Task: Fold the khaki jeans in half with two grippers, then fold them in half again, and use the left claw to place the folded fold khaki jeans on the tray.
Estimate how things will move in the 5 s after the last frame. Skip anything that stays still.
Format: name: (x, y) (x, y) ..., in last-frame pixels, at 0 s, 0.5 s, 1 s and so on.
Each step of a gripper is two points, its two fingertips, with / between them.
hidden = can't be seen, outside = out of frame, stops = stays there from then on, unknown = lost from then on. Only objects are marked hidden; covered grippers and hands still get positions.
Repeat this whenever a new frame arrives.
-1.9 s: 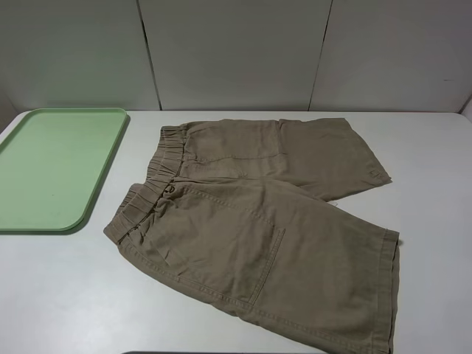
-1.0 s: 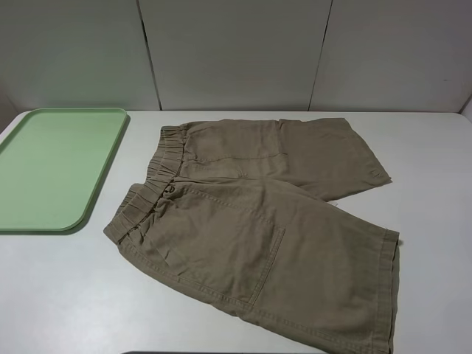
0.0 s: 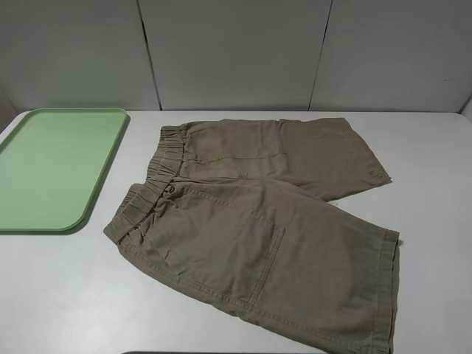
left gripper: outside outside outside (83, 280)/(108, 198) (114, 281)/(140, 206) (135, 270)/(154, 209) (137, 279)/(160, 221) (135, 273)/(155, 219) (134, 266)/(150, 220) (137, 253)/(144, 234) (137, 246)/(141, 239)
right gripper: outside (448, 161)/(471, 122) (359, 209)/(400, 155) (328, 257)/(353, 189) (314, 292)/(332, 221) (317, 308)/(334, 237) (317, 325)/(332, 259) (323, 340)/(337, 280) (328, 350)/(340, 301) (326, 342)/(333, 318) (325, 333)/(329, 323)

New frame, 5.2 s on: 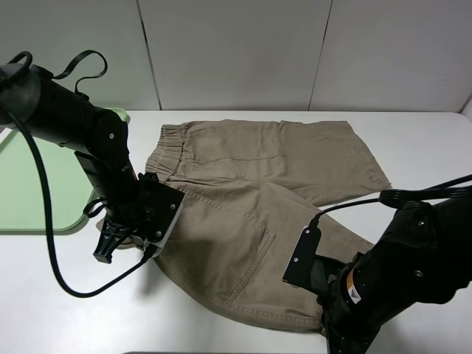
khaki shorts: (262, 216) (259, 213) (244, 217) (233, 215) (238, 202) (249, 191) (241, 188) (233, 185) stops
left gripper: (137, 244)/(141, 239) (126, 231)/(129, 226) (95, 233)/(99, 227) (75, 234)/(80, 227) (84, 223)/(88, 216) (106, 201)/(110, 195) (117, 195)/(122, 189) (128, 189)/(133, 182) (130, 186)/(143, 173) (127, 194)/(139, 175) (115, 185)/(130, 173)
right gripper: (324, 329)/(327, 322) (323, 319)/(326, 312) (339, 307)/(342, 299) (360, 287)/(363, 280) (379, 226)/(380, 218) (366, 141)/(361, 133) (331, 132)/(327, 124) (301, 124)/(300, 116) (304, 131)/(327, 110) (305, 138)/(345, 112) (312, 157)/(357, 134)

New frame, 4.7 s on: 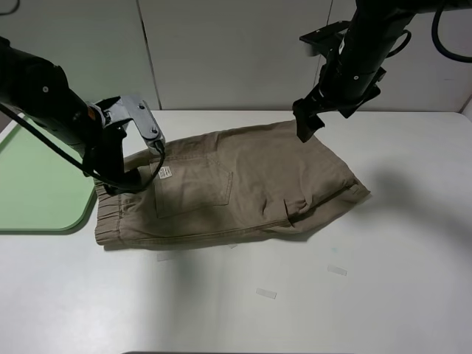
left gripper: (117, 194)/(135, 175) (114, 180)/(127, 171) (112, 177)/(110, 167) (112, 174)/(99, 164) (112, 172)/(98, 162) (113, 171)/(99, 161) (113, 171)/(99, 160) (115, 170)/(96, 160) (116, 168)/(58, 153) (116, 170)/(48, 170) (128, 180)/(62, 189)
right gripper: (303, 142)/(346, 117) (317, 165)/(363, 144) (381, 191)/(432, 177) (419, 206)/(471, 195) outside outside outside outside outside outside outside

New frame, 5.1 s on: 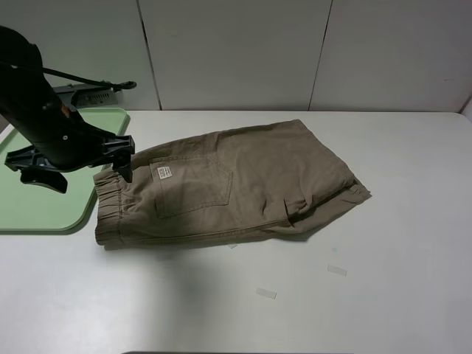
khaki shorts: (232, 186) (232, 186) (233, 186) (234, 184) (237, 183) (210, 188) (164, 204) (125, 221) (153, 231) (178, 238) (179, 232)
left gripper: (130, 182)/(64, 192) (145, 201)/(85, 208) (156, 214)/(104, 218) (154, 209)/(119, 211) (151, 206)/(136, 206) (118, 193)/(106, 193) (58, 191)/(51, 191) (11, 191)/(8, 191) (84, 201)/(78, 200) (154, 206)/(144, 204) (179, 189)/(132, 198)

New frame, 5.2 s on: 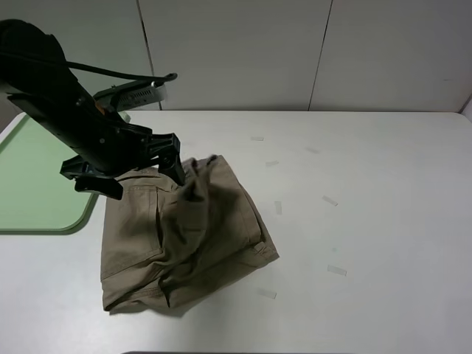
khaki shorts: (178, 232) (179, 231) (179, 231) (180, 231) (181, 231) (164, 227) (114, 215) (66, 193) (48, 167) (48, 158) (42, 159)
left gripper: (183, 185)/(120, 199) (162, 176)/(93, 188) (144, 206)/(74, 220) (147, 218)/(96, 230) (147, 223)/(120, 229) (131, 220)/(119, 221) (83, 201)/(72, 200) (33, 175)/(23, 174) (15, 154)/(6, 154) (22, 149)/(12, 149) (16, 150)/(6, 150)

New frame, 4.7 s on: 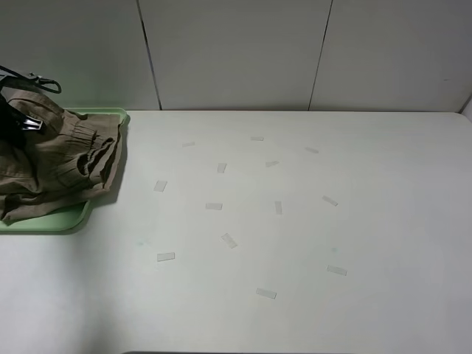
khaki shorts: (46, 157) (39, 161) (40, 166) stops
left gripper: (24, 148)/(13, 148) (9, 152)/(1, 152) (27, 147)/(0, 155) (6, 128)/(0, 137) outside outside outside outside outside outside outside

